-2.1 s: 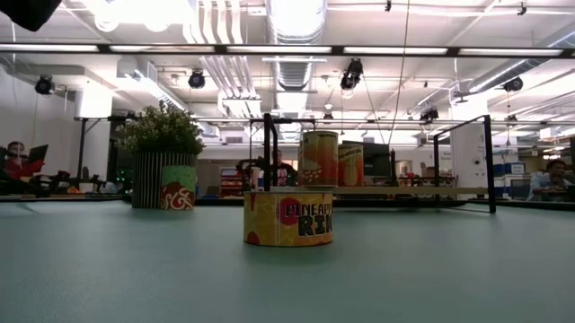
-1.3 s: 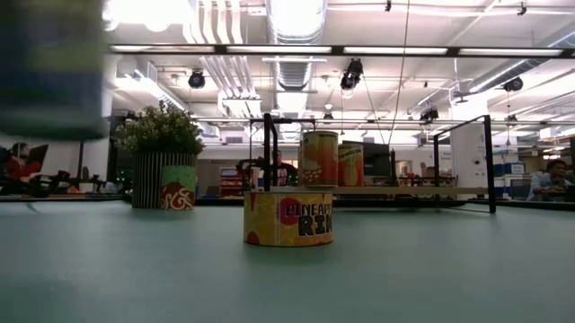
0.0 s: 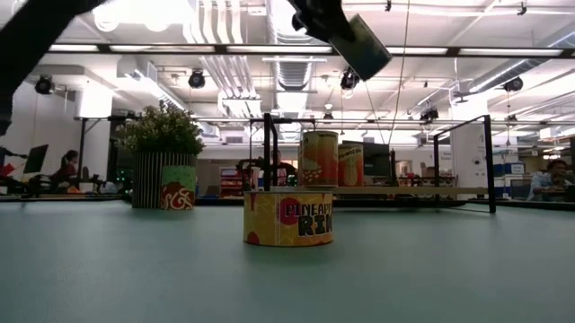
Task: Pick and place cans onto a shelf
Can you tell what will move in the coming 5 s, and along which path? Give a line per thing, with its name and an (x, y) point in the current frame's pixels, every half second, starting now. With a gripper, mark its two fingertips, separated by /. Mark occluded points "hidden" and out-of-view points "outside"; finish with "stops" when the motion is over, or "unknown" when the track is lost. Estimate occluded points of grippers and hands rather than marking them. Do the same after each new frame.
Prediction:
blue and green peas can: (360, 48) (379, 101) (386, 130) (384, 145) (381, 151) (380, 154) (375, 160) (364, 170) (366, 169) (385, 178) (414, 194)
robot's left gripper: (343, 45)/(352, 41) (362, 97)/(371, 96) (371, 125)/(381, 126) (365, 132)/(378, 134) (364, 140)/(377, 143) (365, 146)/(378, 150) (366, 144)/(381, 148) (371, 124)/(386, 126) (359, 8)/outside outside outside
robot's right gripper: outside outside outside outside outside outside outside outside outside (390, 51)/(390, 51) (407, 116)/(407, 116)

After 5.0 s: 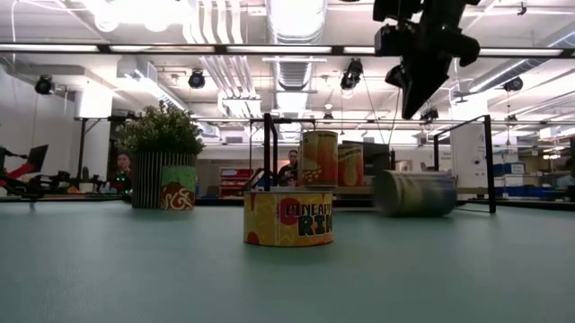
blue and green peas can: (414, 194) (464, 194) (534, 195) (545, 195) (476, 150) (378, 96) (385, 124) (380, 151) (377, 160) stops
robot's right gripper: (407, 116)/(407, 116) (430, 134)/(428, 136) (541, 114)/(495, 134) outside/(545, 199) (508, 124)/(469, 136) (369, 84)/(384, 88) (378, 125)/(397, 128) (370, 146)/(393, 144) (365, 158)/(390, 157) (363, 144)/(387, 144) (365, 164)/(389, 164)

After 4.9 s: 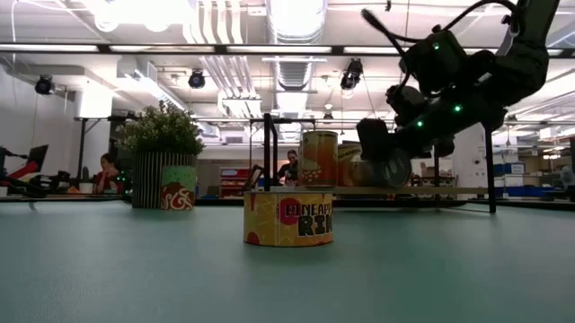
blue and green peas can: (378, 167) (381, 114) (384, 60) (386, 7) hidden hidden hidden (334, 4) (322, 19) (325, 14) (326, 10)
robot's left gripper: outside outside outside outside outside outside outside (337, 0)/outside (315, 37)/(329, 15) (320, 25)/(335, 1) (319, 27)/(335, 2)
robot's right gripper: (364, 158)/(387, 158) (370, 165)/(391, 162) (382, 107)/(400, 109) outside/(392, 9) outside outside outside outside outside outside outside/(322, 1)

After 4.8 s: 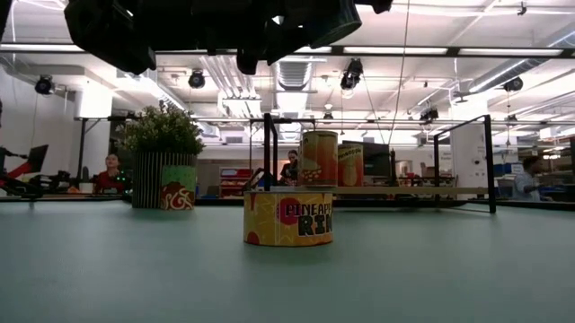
blue and green peas can: (326, 11) (332, 8) (360, 47) (381, 103) (380, 129) (378, 147) (375, 158) (373, 161) (373, 161) (370, 162) (361, 162)
robot's left gripper: (320, 27)/(335, 3) (319, 25)/outside (308, 32)/(328, 11) outside outside outside stops
robot's right gripper: outside/(323, 3) outside (356, 5)/(362, 22) (382, 107)/(398, 116) (371, 125)/(390, 130) (369, 140)/(389, 143) (365, 156)/(390, 158) (367, 144)/(393, 146) (369, 97)/(387, 108) (378, 116)/(379, 116) (374, 145)/(374, 145)

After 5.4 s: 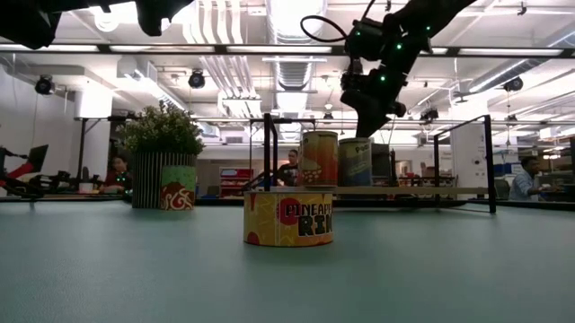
robot's left gripper: outside outside outside outside (217, 10)/outside (231, 6)/(239, 4) (230, 8)/(233, 9) stops
robot's right gripper: (360, 146)/(360, 146) (356, 145)/(356, 145) (353, 136)/(353, 136) (351, 97)/(351, 97) (361, 92)/(361, 92) (322, 109)/(322, 109) (315, 132)/(315, 132) (362, 124)/(362, 124) (372, 144)/(372, 144) (367, 150)/(367, 150) (359, 149)/(359, 149)

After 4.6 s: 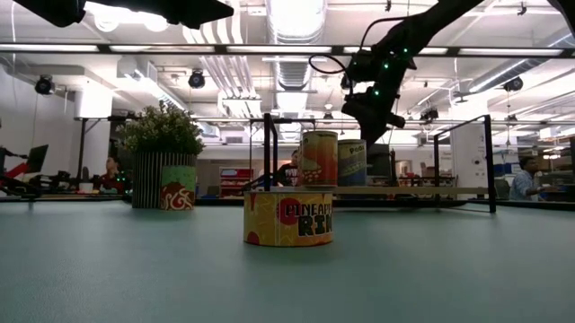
robot's left gripper: (228, 10)/(232, 11) (228, 10)/(232, 11) (228, 10)/(232, 11) (230, 10)/(234, 9) (238, 19)/(242, 17) (255, 15)/(258, 14) (259, 19)/(263, 18) stops
robot's right gripper: (363, 150)/(363, 150) (360, 149)/(360, 149) (366, 123)/(366, 123) (367, 79)/(367, 79) (423, 48)/(423, 48) (423, 89)/(423, 89) (354, 105)/(354, 105) (340, 137)/(340, 137) (343, 137)/(343, 137) (348, 144)/(348, 144) (351, 140)/(351, 140)

